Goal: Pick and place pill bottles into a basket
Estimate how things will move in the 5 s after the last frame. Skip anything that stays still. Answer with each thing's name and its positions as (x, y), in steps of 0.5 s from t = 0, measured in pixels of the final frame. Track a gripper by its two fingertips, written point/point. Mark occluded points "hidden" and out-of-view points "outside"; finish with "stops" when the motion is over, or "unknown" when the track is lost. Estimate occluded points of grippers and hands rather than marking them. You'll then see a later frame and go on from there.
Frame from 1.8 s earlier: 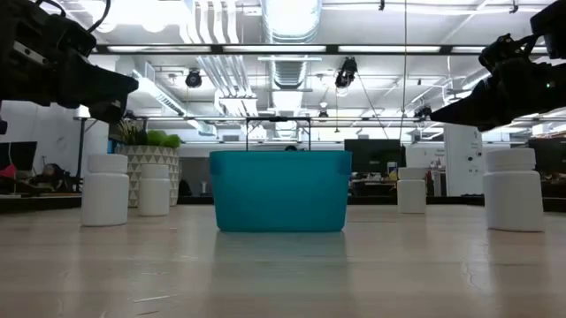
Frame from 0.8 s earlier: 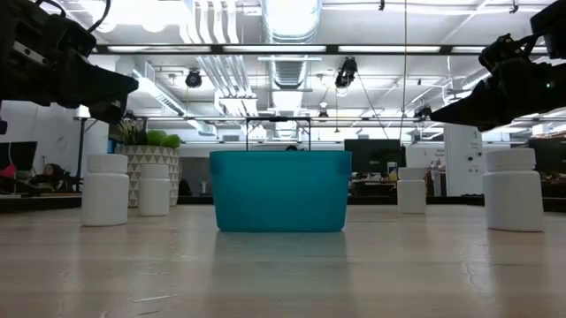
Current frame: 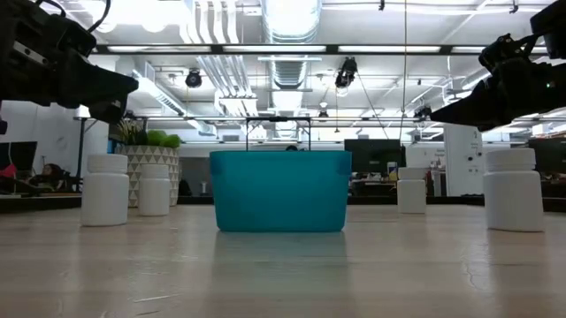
robot's left gripper: (134, 94)/(133, 94) (134, 94)/(133, 94) (134, 94)/(133, 94) (135, 97)/(134, 96) (148, 60)/(148, 58) outside outside outside outside outside outside
robot's right gripper: (430, 117)/(430, 117) (430, 117)/(430, 117) (430, 117)/(430, 117) (427, 99)/(427, 99) (425, 79)/(425, 79) (427, 64)/(427, 64) outside outside outside outside outside

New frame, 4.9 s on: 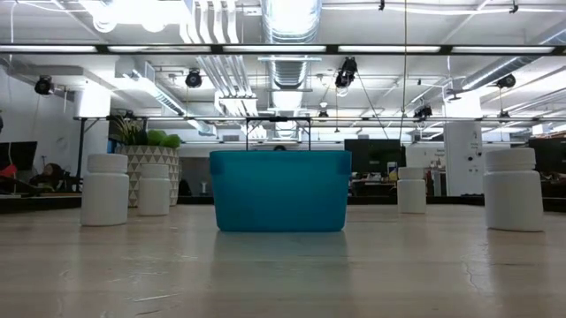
robot's right gripper: outside outside (389, 6)/(389, 6) (399, 56)/(397, 61) (407, 82)/(398, 97) (404, 109)/(394, 123) (412, 132)/(402, 147) (406, 150)/(395, 161) (407, 161)/(395, 170) (407, 165)/(397, 171) (410, 168)/(400, 173)

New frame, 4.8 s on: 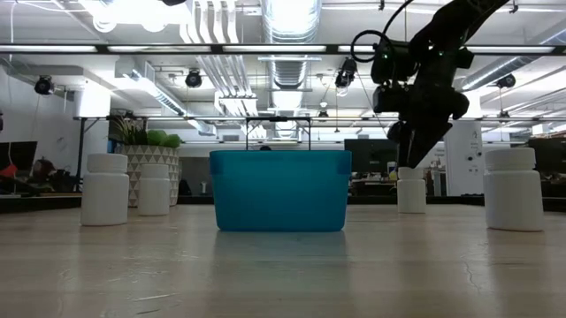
white pill bottle: (411, 190) (411, 190) (411, 190) (400, 179) (356, 110) (325, 41) hidden hidden (279, 26) (287, 74) (293, 130)
robot's right gripper: (408, 167)/(399, 172) (413, 178)/(403, 183) (414, 186)/(406, 191) (406, 179)/(400, 183) (352, 108)/(349, 115) (321, 31)/(320, 41) outside outside outside (286, 68)/(282, 81) (297, 125)/(291, 134)

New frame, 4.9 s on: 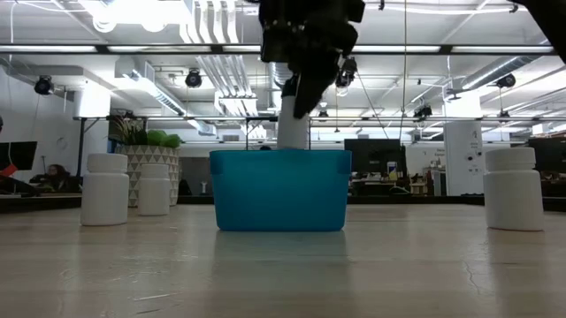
white pill bottle: (293, 125) (295, 150) hidden hidden hidden hidden hidden hidden hidden hidden hidden
robot's right gripper: (297, 118)/(291, 128) (299, 145)/(293, 151) (304, 159)/(299, 165) (304, 169)/(300, 174) (305, 170)/(300, 174) (305, 169)/(299, 175) (307, 163)/(301, 170) (300, 102)/(294, 114) (333, 18)/(324, 38) outside/(372, 2) outside/(429, 25)

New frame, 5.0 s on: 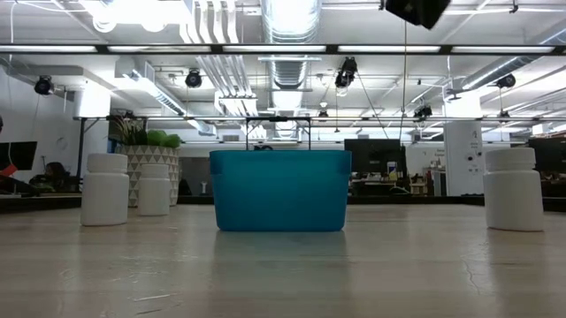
white pill bottle: (513, 190) (513, 190) (513, 190) (513, 190) (513, 190) (516, 190) (518, 186) (490, 165) (463, 144) (402, 115) (346, 96)
robot's right gripper: outside/(429, 25) (516, 38)/(471, 70) (527, 100)/(482, 121) (528, 133)/(483, 149) (527, 146)/(481, 159) (521, 158)/(476, 168) (544, 201)/(495, 208) (533, 192)/(495, 199) (464, 149)/(439, 158) (380, 96)/(368, 107) (330, 91)/(321, 99)

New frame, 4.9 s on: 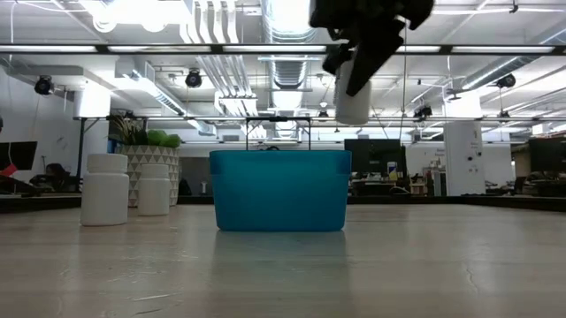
white pill bottle: (353, 92) (318, 113) (298, 131) (295, 144) (300, 155) (306, 165) (311, 178) (310, 175) hidden hidden hidden
robot's right gripper: (347, 94)/(337, 103) (301, 109)/(293, 117) (287, 142)/(280, 149) (283, 136)/(276, 145) (285, 148)/(280, 155) (295, 167)/(290, 172) (301, 182)/(296, 185) (298, 179)/(292, 183) (304, 183)/(297, 187) (299, 176)/(291, 183) (281, 125)/(276, 138)

